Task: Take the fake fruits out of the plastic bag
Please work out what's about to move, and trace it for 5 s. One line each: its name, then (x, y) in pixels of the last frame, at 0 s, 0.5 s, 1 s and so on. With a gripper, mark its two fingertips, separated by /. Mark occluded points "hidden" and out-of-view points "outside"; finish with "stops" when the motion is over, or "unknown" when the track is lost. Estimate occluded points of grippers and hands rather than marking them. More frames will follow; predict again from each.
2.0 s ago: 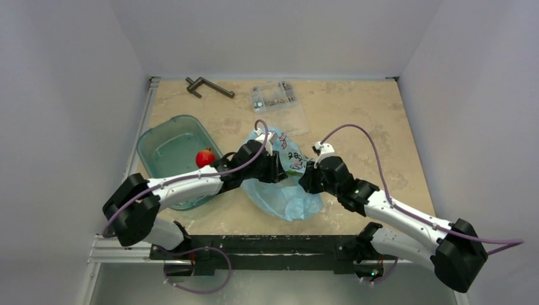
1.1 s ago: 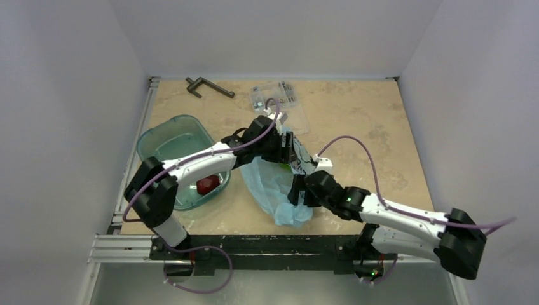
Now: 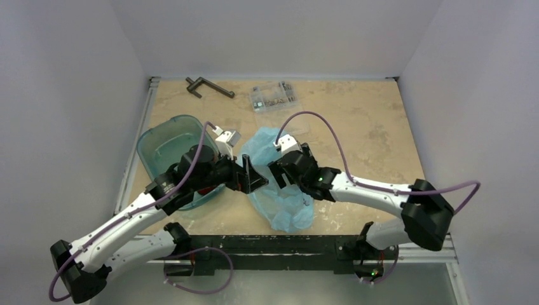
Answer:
green fake fruit: hidden (281, 168) (285, 171) (283, 170) (282, 169) (280, 173) (280, 173) (280, 174) (281, 174) (282, 178) (280, 187)
robot's left gripper: (251, 174)/(268, 181) (261, 185)/(275, 190) (276, 188)/(285, 189) (279, 183)/(285, 183) (269, 171)/(286, 168) (265, 175)/(282, 165) (265, 175)/(277, 166) (267, 174)/(276, 166) (271, 165)/(278, 162) (278, 175)/(285, 174) (276, 185)/(282, 186)
robot's right gripper: (280, 173)/(302, 160) (288, 157)/(291, 156) (289, 155)/(290, 155) (287, 156)/(288, 156) (287, 160)/(288, 160) (289, 167)/(290, 167) (288, 172)/(289, 172) (289, 175)/(290, 174) (292, 180)/(293, 179) (300, 172)/(301, 172) (301, 167)/(302, 166)

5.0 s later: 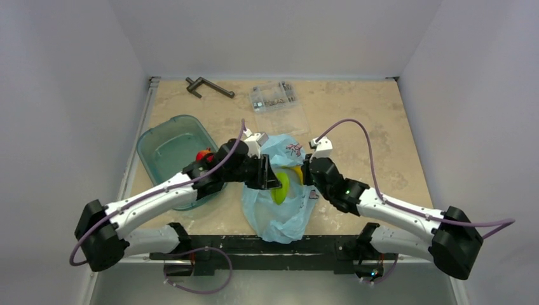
light blue plastic bag: (279, 189) (281, 190) (282, 192) (283, 194) (280, 198) (282, 193) (283, 182) (284, 177) (283, 179) (280, 180) (279, 179)
green fake fruit: (280, 188) (224, 169) hidden hidden hidden (178, 190) hidden hidden (180, 194) stops
yellow fake banana: (296, 174) (300, 177) (300, 177) (299, 178) (294, 178) hidden (296, 164) (296, 159) hidden hidden hidden
robot's left gripper: (275, 183)/(281, 184) (215, 165)/(223, 165) (183, 175)/(192, 172) (173, 186)/(199, 175) (235, 177)/(251, 177) (276, 193)/(285, 197) (266, 175)/(280, 181) (271, 185)/(281, 188) (285, 179)/(291, 179) (283, 170)/(290, 169) (284, 170)/(292, 169)
robot's right gripper: (302, 167)/(303, 167) (305, 170)/(306, 170) (305, 169)/(306, 169) (303, 171)/(304, 171) (297, 173)/(298, 172) (294, 161)/(295, 160) (296, 141)/(297, 141) (297, 141)/(298, 141) (294, 148)/(295, 148) (294, 159)/(294, 159) (294, 165)/(315, 165)

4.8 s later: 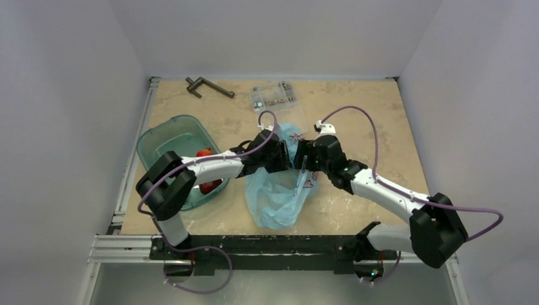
light blue plastic bag: (280, 180) (275, 177) (274, 180) (273, 185) (273, 192) (276, 184) (277, 177) (277, 172) (272, 167) (271, 171) (274, 166)
bright red fake pomegranate: (205, 159) (205, 159) (203, 156) (196, 148) stops
robot's left gripper: (286, 168)/(294, 166) (283, 172)/(293, 170) (279, 174)/(290, 173) (274, 168)/(292, 170) (279, 181)/(290, 184) (290, 187)/(294, 188) (291, 172)/(295, 172) (290, 172)/(293, 172) (290, 172)/(295, 172) (293, 168)/(296, 168) (289, 165)/(298, 164)
robot's right gripper: (294, 159)/(312, 159) (296, 170)/(303, 170) (296, 169)/(297, 169) (293, 165)/(314, 166) (297, 187)/(313, 188) (305, 186)/(305, 186) (303, 184)/(307, 184) (293, 168)/(313, 169) (296, 170)/(296, 170) (295, 176)/(295, 176) (295, 177)/(296, 177)

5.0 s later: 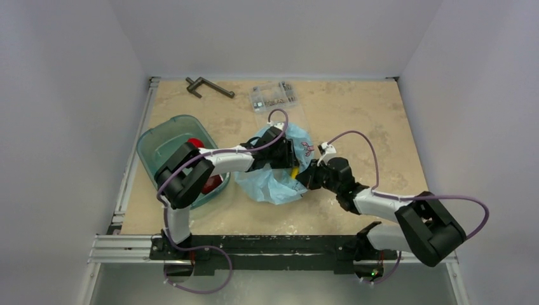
light blue plastic bag: (275, 166) (282, 162) (282, 161) (283, 159) (286, 155) (288, 150) (290, 141) (279, 151) (284, 155) (304, 148) (312, 147)
yellow fake banana: (294, 167) (297, 168) (295, 167) (295, 164) (294, 168) (289, 168) (271, 157) (273, 150) (252, 140) (211, 161) (192, 173)
robot's left gripper: (288, 165)/(298, 164) (290, 162)/(304, 161) (292, 162)/(298, 162) (300, 158)/(304, 158) (306, 151)/(308, 150) (295, 168)/(296, 167) (268, 153)/(273, 155) (282, 144)/(286, 145) (257, 133)/(263, 136) (198, 154)/(206, 153) (191, 159)/(199, 156)
robot's right gripper: (296, 177)/(297, 176) (298, 183)/(299, 183) (301, 184)/(302, 184) (296, 182)/(297, 182) (305, 171)/(306, 171) (314, 160)/(315, 160) (316, 159)/(317, 159) (308, 157)/(309, 157) (319, 158)/(320, 158) (344, 154)/(346, 155) (335, 151)/(353, 155)

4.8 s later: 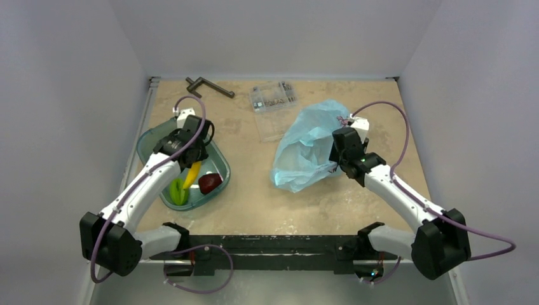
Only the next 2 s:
yellow fake banana: (192, 171) (191, 177) (190, 184) stops
robot's left gripper: (191, 155)/(198, 153) (189, 164)/(196, 162) (180, 169)/(201, 161) (177, 145)/(203, 136) (161, 144)/(188, 145)
robot's right gripper: (338, 152)/(352, 155) (335, 142)/(358, 147) (339, 139)/(362, 143) (346, 134)/(375, 138) (367, 132)/(397, 138)

